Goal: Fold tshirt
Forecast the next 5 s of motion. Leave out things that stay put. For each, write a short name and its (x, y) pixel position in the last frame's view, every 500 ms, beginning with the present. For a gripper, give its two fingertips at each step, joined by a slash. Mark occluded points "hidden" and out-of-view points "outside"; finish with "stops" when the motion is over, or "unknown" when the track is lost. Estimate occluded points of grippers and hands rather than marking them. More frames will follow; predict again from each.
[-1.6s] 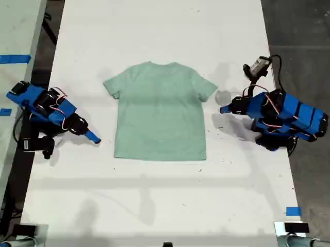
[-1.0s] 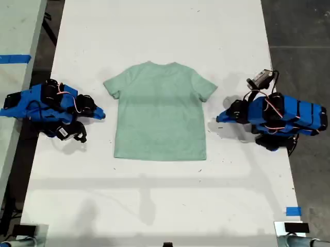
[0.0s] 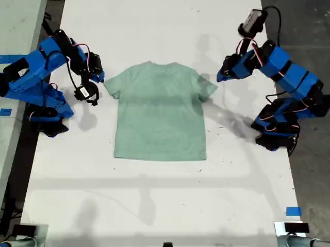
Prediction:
left gripper: (103, 81)/(100, 82) (103, 80)/(100, 82) (102, 79)/(100, 81) (102, 78)/(100, 81) (103, 78)/(100, 81) (104, 79)/(101, 82) (105, 80)/(102, 82) (120, 77)/(105, 83) (133, 79)/(110, 84) (137, 84)/(117, 87) (137, 85)/(122, 88)
right gripper: (217, 79)/(219, 81) (210, 83)/(217, 85) (203, 88)/(215, 88) (197, 91)/(211, 90) (191, 88)/(201, 88) (185, 86)/(190, 87) (166, 89)/(179, 90) (168, 85)/(184, 85) (178, 79)/(192, 79) (182, 77)/(196, 77) (186, 77)/(199, 77)

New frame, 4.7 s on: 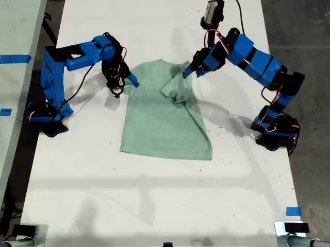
mint green t-shirt: (162, 111) (160, 110) (158, 109) (156, 109) (157, 110) (157, 110) (157, 110) (157, 110) stops
left gripper: (138, 86)/(120, 89) (137, 84)/(124, 87) (137, 82)/(129, 85) (136, 80)/(134, 82) (155, 92)/(149, 93) (153, 96)/(134, 97) (136, 109)/(116, 110) (129, 115)/(110, 117) (128, 117)/(109, 119) stops
right gripper: (184, 77)/(197, 76) (187, 78)/(201, 78) (190, 79)/(204, 79) (193, 80)/(207, 81) (192, 81)/(206, 81) (190, 91)/(205, 90) (187, 113)/(203, 110) (188, 126)/(204, 122) (189, 129)/(198, 127) (191, 131)/(194, 130) (185, 130)/(188, 129)

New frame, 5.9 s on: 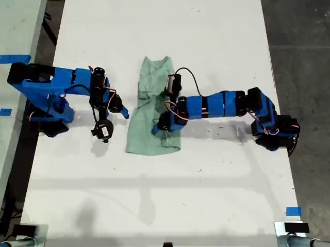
left gripper: (128, 118)/(109, 121) (130, 120)/(111, 122) (140, 123)/(119, 126) (136, 128)/(123, 130) (133, 133)/(126, 134) (134, 131)/(131, 131) (152, 131)/(141, 132) (168, 133)/(147, 133) (159, 129)/(138, 129) (148, 129)/(127, 129) (151, 135)/(131, 137)
right gripper: (153, 133)/(171, 131) (158, 124)/(177, 124) (161, 116)/(182, 116) (163, 118)/(184, 118) (165, 121)/(185, 121) (166, 121)/(187, 122) (167, 122)/(187, 123) (167, 122)/(188, 124) (167, 123)/(188, 125) (166, 128)/(187, 129) (160, 138)/(180, 137)

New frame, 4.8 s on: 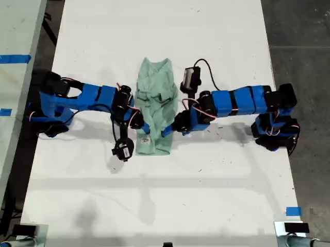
mint green t-shirt: (156, 107) (155, 107) (155, 107) (155, 107) (156, 107) (157, 102) (156, 88) (162, 80) stops
left gripper: (148, 133)/(128, 135) (154, 139)/(135, 139) (153, 143)/(137, 143) (152, 143)/(139, 143) (144, 141)/(140, 141) (143, 126)/(140, 126) (138, 88)/(135, 88) (148, 65)/(130, 72) (136, 57)/(113, 66) (113, 86)/(105, 88) (105, 106)/(102, 108)
right gripper: (162, 135)/(183, 134) (157, 143)/(176, 142) (157, 147)/(175, 144) (162, 147)/(173, 144) (168, 143)/(171, 142) (167, 126)/(170, 125) (167, 87)/(169, 88) (167, 58)/(180, 64) (192, 56)/(205, 62) (217, 80)/(222, 83) (220, 109)/(222, 111)

